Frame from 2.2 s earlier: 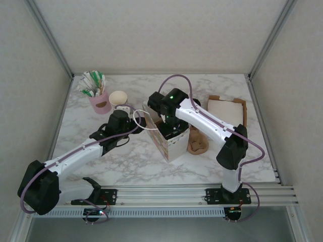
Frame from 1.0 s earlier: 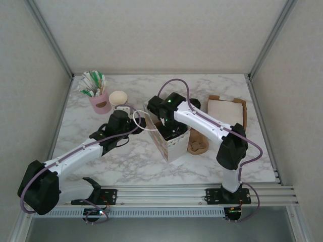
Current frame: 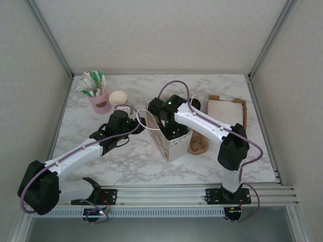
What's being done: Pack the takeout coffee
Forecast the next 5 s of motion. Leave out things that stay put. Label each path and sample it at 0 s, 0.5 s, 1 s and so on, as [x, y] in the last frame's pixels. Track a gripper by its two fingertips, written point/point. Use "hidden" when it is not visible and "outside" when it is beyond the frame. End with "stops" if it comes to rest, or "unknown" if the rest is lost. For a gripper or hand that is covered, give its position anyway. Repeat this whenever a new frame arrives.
robot's right gripper: [168, 142]/[179, 137] [168, 142]/[179, 137] [168, 144]/[179, 138] [168, 144]/[179, 139] [168, 144]/[179, 139] [168, 144]/[179, 139] [168, 144]/[179, 139] [168, 144]/[180, 138] [165, 143]/[179, 136] [163, 140]/[179, 133] [161, 135]/[179, 129]

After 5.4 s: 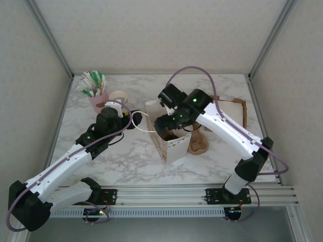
robot's left gripper: [129, 113]/[139, 111] [120, 108]/[134, 106] [108, 107]/[125, 105] [110, 118]/[126, 115] [114, 117]/[130, 113] [107, 88]/[125, 81] [84, 81]/[96, 74] [83, 70]/[88, 67] [83, 70]/[88, 67] [86, 73]/[89, 71] [87, 71]/[89, 71]
robot's right gripper: [161, 130]/[179, 124] [164, 122]/[183, 116] [179, 123]/[199, 118] [190, 133]/[209, 131] [189, 131]/[208, 129] [189, 100]/[205, 103] [187, 89]/[202, 93] [187, 94]/[203, 99] [188, 96]/[203, 101] stops

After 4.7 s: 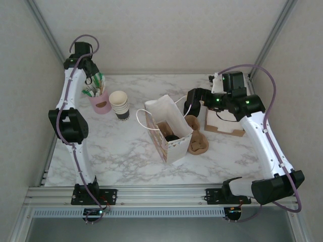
white wrapped straw: [93, 88] [93, 88] [93, 88] [93, 88] [93, 88] [93, 88] [94, 89] [94, 88] [90, 81] [96, 54] [145, 66]
robot's left gripper: [87, 73]/[89, 72] [86, 69]/[87, 69] [85, 73]/[89, 72] [85, 73]/[88, 72] [85, 73]/[89, 72] [84, 74]/[89, 71] [85, 75]/[89, 73] [86, 73]/[87, 73] [77, 60]/[78, 60] [75, 38]/[75, 38] [125, 45]/[125, 45]
robot's right gripper: [188, 98]/[203, 102] [187, 98]/[202, 103] [187, 98]/[202, 103] [188, 100]/[203, 104] [188, 100]/[202, 105] [187, 100]/[202, 105] [187, 101]/[202, 106] [187, 101]/[202, 106] [188, 101]/[203, 106] [196, 100]/[213, 105] [207, 102]/[225, 109]

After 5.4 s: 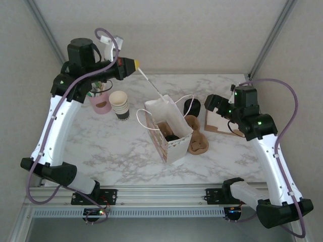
white wrapped straw: [151, 84] [165, 103] [160, 123] [168, 127] [172, 130] [173, 133] stops
white paper napkin: [225, 115] [225, 115] [225, 115] [225, 115] [225, 115] [225, 115] [225, 115] [224, 115] [224, 115] [224, 112] [224, 97]
robot's left gripper: [138, 63]/[139, 63] [161, 84]/[161, 84] [169, 103]/[169, 103] [156, 89]/[171, 95] [126, 87]/[143, 84] [127, 92]/[142, 89] [131, 93]/[145, 89] [134, 95]/[148, 91] [135, 95]/[149, 91] [135, 94]/[150, 91] [134, 89]/[149, 86]
robot's right gripper: [209, 101]/[227, 108] [210, 103]/[227, 112] [210, 107]/[226, 117] [212, 109]/[228, 119] [213, 111]/[226, 117] [218, 112]/[229, 117] [216, 115]/[227, 120] [218, 117]/[226, 120] [220, 116]/[225, 118] [223, 114]/[225, 115] [230, 104]/[230, 104]

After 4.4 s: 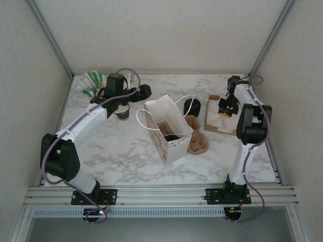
white paper napkin: [224, 115] [224, 100] [223, 84] [210, 81] [177, 96] [160, 109] [165, 118] [167, 122] stops
robot's left gripper: [135, 94]/[149, 90] [135, 91]/[149, 87] [131, 86]/[146, 84] [125, 85]/[140, 85] [112, 88]/[128, 88] [109, 92]/[125, 90] [110, 92]/[127, 91] [112, 92]/[128, 91] [113, 93]/[129, 91] [107, 100]/[123, 98] [107, 112]/[122, 107]
robot's right gripper: [222, 115]/[225, 116] [229, 107]/[229, 107] [231, 88]/[231, 88] [215, 77]/[215, 77] [167, 97]/[167, 97] [167, 110]/[167, 110] [169, 121]/[169, 121] [168, 126]/[169, 126] [166, 124]/[171, 121] [162, 113]/[172, 107] [189, 105]/[202, 102]

